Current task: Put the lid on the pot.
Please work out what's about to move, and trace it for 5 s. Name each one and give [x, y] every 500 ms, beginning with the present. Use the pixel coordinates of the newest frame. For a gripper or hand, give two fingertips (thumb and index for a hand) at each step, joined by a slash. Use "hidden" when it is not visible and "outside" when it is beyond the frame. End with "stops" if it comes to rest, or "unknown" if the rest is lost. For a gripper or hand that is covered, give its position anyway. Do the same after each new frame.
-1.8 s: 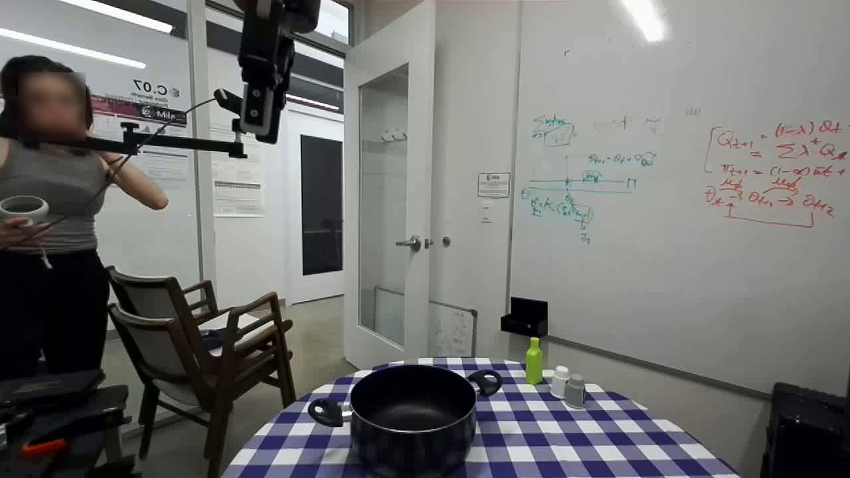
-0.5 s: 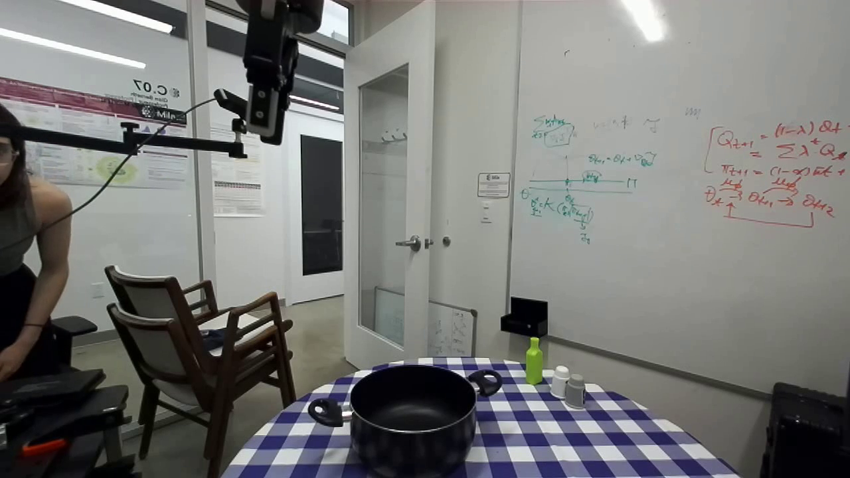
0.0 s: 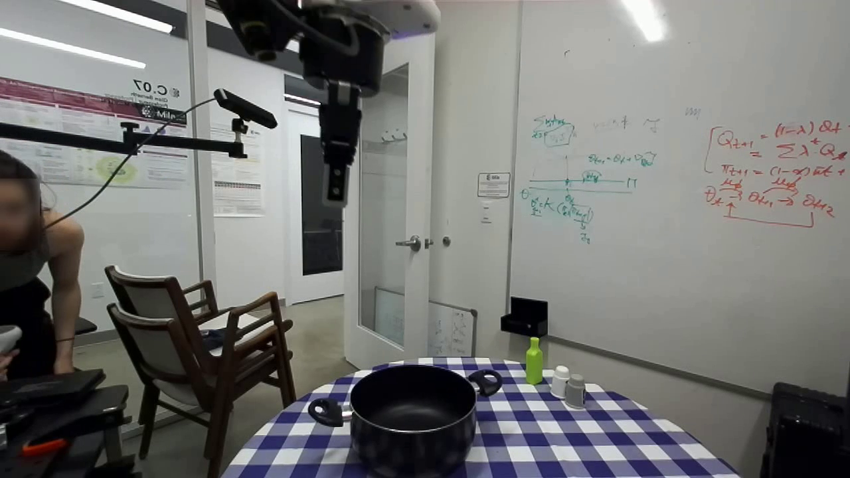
human hand on the right: [56, 372]/[65, 377] [45, 373]/[56, 378] stops
gripper: [333, 205]/[332, 202] [405, 355]/[396, 327] [442, 458]/[432, 409] outside/[422, 457] outside outside outside outside outside outside outside

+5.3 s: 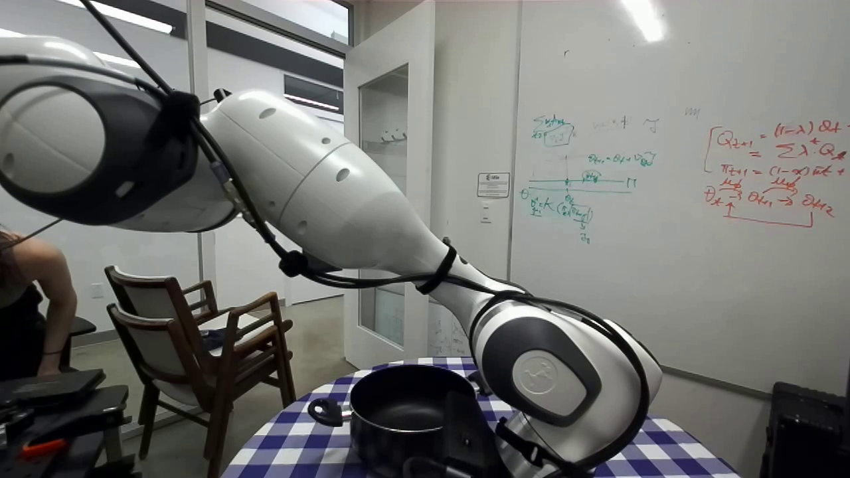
glass pot lid with black knob: hidden hidden [467, 475] [453, 362] [410, 295] [401, 314] [407, 353] [409, 369] [408, 383] [412, 387] [413, 389]
white handheld controller: hidden hidden [21, 317] [79, 305] [89, 319] [88, 341] [87, 351] [87, 359] [90, 366] stops
human hand on the left: outside outside [25, 324]/[40, 328] [83, 309]/[95, 311] [92, 324]/[105, 324] [91, 347]/[104, 347] [88, 356]/[102, 355] [88, 367]/[102, 369] [88, 374]/[102, 376] outside outside
human hand on the right: [37, 374]/[49, 378] [29, 372]/[41, 378] [37, 365]/[48, 376] [67, 361]/[76, 372] [75, 365]/[86, 373] [76, 368]/[86, 376] outside [93, 381]/[105, 388] stops
gripper: outside outside outside [444, 344]/[439, 330] [405, 272]/[397, 266] [400, 302]/[390, 296] [407, 338]/[396, 331] [409, 353]/[398, 345] [408, 368]/[397, 360] [412, 373]/[401, 364] [413, 375]/[402, 366]

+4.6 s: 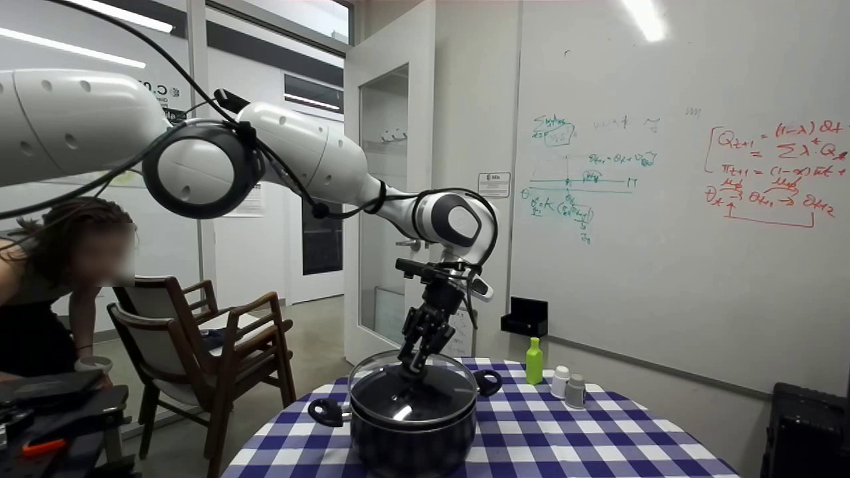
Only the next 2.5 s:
white handheld controller: [93, 369] [92, 371] [92, 373] [90, 373] [84, 346] [53, 283]
human hand on the left: outside outside outside outside [82, 340]/[97, 340] [59, 289]/[77, 286]
human hand on the right: [96, 382]/[106, 389] [96, 382]/[106, 389] [96, 382]/[106, 389] [95, 382]/[106, 389] [83, 371]/[97, 380] [73, 348]/[77, 363]
gripper: [413, 372]/[401, 364] [412, 376]/[401, 367] [413, 378]/[402, 369] [413, 379]/[402, 370] [422, 376]/[402, 360] [432, 312]/[410, 301]

